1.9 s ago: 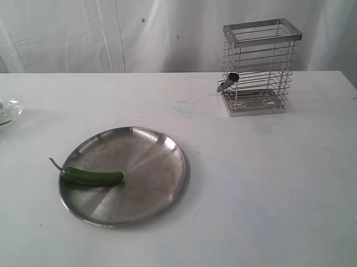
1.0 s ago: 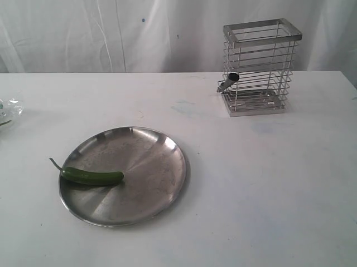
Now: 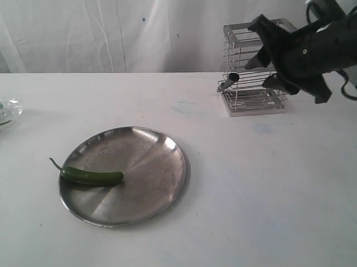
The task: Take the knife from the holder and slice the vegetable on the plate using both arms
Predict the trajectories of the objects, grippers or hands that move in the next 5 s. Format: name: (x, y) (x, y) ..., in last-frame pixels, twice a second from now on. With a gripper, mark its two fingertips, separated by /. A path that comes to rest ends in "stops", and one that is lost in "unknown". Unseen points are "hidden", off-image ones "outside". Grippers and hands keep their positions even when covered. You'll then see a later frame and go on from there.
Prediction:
black knife: (226, 84) (226, 84) (226, 84) (226, 84) (226, 84) (226, 84) (226, 83) (225, 83) (221, 85) (217, 85) (212, 84)
wire knife holder: (258, 68) (258, 68) (258, 68) (258, 68) (258, 68) (258, 68) (258, 68) (258, 68) (254, 70) (246, 68) (236, 65)
robot's right gripper: (244, 68)/(261, 86) (230, 63)/(242, 81) (221, 66)/(233, 83) (219, 68)/(233, 86) (225, 66)/(240, 87) (222, 77)/(237, 98) (224, 67)/(234, 82) (219, 73)/(232, 91) (218, 76)/(226, 87) (212, 74)/(226, 92) (210, 78)/(220, 90)

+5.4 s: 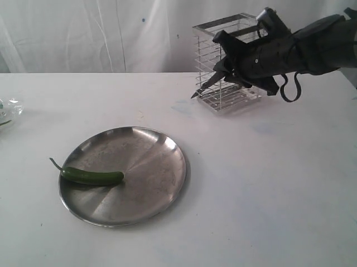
black knife: (209, 83) (202, 96) (202, 93) (216, 83) (224, 65) (241, 65) (246, 86) (223, 90) (198, 85) (168, 84) (145, 76)
wire knife holder: (229, 62) (170, 77) (166, 79) (177, 80) stops
robot's left gripper: outside outside outside outside outside outside outside outside outside (24, 243)/(23, 245) (79, 141)/(80, 141)
robot's right gripper: (212, 69)/(222, 79) (214, 58)/(222, 64) (219, 57)/(226, 62) (234, 47)/(241, 53) (242, 20)/(251, 24) (251, 15)/(262, 17) (265, 26)/(276, 28) (246, 27)/(256, 29) (229, 12)/(237, 15) outside outside

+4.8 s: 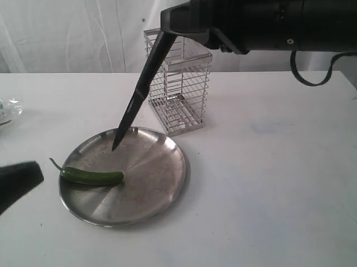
black knife: (143, 88) (148, 59) (131, 72) (118, 79) (115, 89) (121, 102) (129, 112) (150, 152) (145, 179) (146, 187) (152, 194)
robot's left gripper: (40, 173)/(41, 174) (116, 145)/(118, 145) (137, 140)/(138, 140) (130, 120)/(132, 119) (121, 119)/(123, 119) (120, 119)/(122, 119) (120, 119)/(122, 119) (120, 119)/(122, 119) (110, 115)/(112, 115) stops
robot's right gripper: (162, 17)/(172, 19) outside outside (133, 8)/(145, 9) (139, 66)/(149, 64) (158, 120)/(167, 114) (168, 158)/(176, 153) (178, 158)/(187, 153) (177, 202)/(185, 195) (186, 225)/(193, 218) (180, 224)/(192, 211)

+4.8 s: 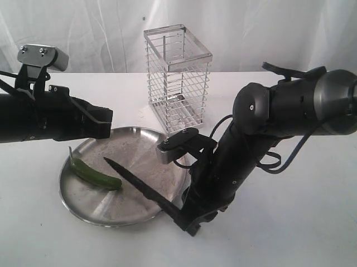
black knife: (148, 192) (157, 197) (160, 199) (160, 199) (160, 199) (160, 199) (156, 200) (164, 178) (177, 160) (180, 154) (171, 151)
robot's left gripper: (110, 115)/(112, 115) (110, 115)/(112, 115) (110, 115)/(112, 115) (110, 115)/(111, 115) (108, 115)/(110, 115) (108, 115)/(110, 115) (108, 115)/(110, 115) (103, 115)/(105, 115) (103, 149)/(111, 165) (92, 165)/(96, 203) (104, 162)/(103, 198)
robot's right gripper: (184, 228)/(194, 216) (168, 223)/(179, 209) (173, 202)/(186, 195) (169, 220)/(181, 216) (159, 216)/(175, 213) (158, 222)/(173, 220) (153, 235)/(165, 233) (159, 216)/(165, 215) (199, 187)/(206, 183) (197, 190)/(205, 186) (188, 188)/(195, 185)

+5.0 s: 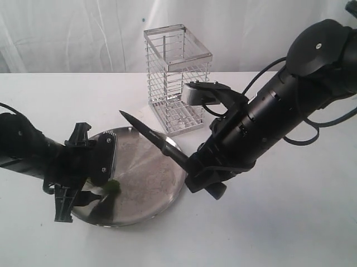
black knife: (171, 151) (166, 145) (184, 150) (197, 151) (183, 157) (169, 160) (153, 159) (149, 159) (149, 164) stops
green cucumber: (94, 179) (96, 175) (103, 162) (105, 151) (97, 167) (95, 174) stops
round steel plate: (123, 176) (120, 172) (115, 164) (115, 164) (114, 164) (108, 166) stops
robot's left gripper: (104, 162)/(103, 198) (105, 167)/(106, 185) (111, 153)/(122, 163) (114, 134)/(127, 140) (101, 156)/(115, 160) (69, 123)/(95, 131) (83, 117)/(95, 121) (107, 120)/(109, 120) (102, 129)/(104, 129) (101, 140)/(103, 141) (97, 133)/(99, 133)
robot's right gripper: (188, 188)/(195, 185) (184, 184)/(191, 180) (201, 186)/(208, 182) (215, 183)/(222, 178) (204, 183)/(211, 177) (196, 179)/(202, 173) (173, 180)/(178, 173) (171, 180)/(176, 173) (171, 190)/(176, 183) stops

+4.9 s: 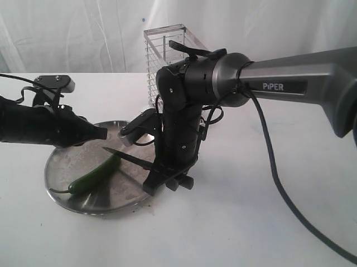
black knife: (147, 165) (148, 165) (149, 167) (150, 169) (152, 172) (152, 172) (152, 172) (152, 172) (154, 173) (162, 175) (156, 174)
robot's left gripper: (99, 134)/(101, 134) (107, 144)/(109, 143) (113, 145)/(114, 145) (111, 155)/(112, 155) (108, 130)/(109, 130) (114, 142)/(116, 142) (117, 159)/(118, 159) (121, 150)/(123, 150) (129, 162)/(131, 162) (122, 144)/(124, 144) (122, 141)/(124, 141)
robot's right gripper: (170, 190)/(175, 183) (170, 190)/(176, 183) (171, 190)/(176, 183) (174, 193)/(179, 186) (175, 197)/(181, 190) (176, 199)/(181, 192) (176, 198)/(181, 192) (176, 198)/(181, 191) (176, 198)/(181, 191) (195, 203)/(199, 196) (185, 200)/(190, 192)

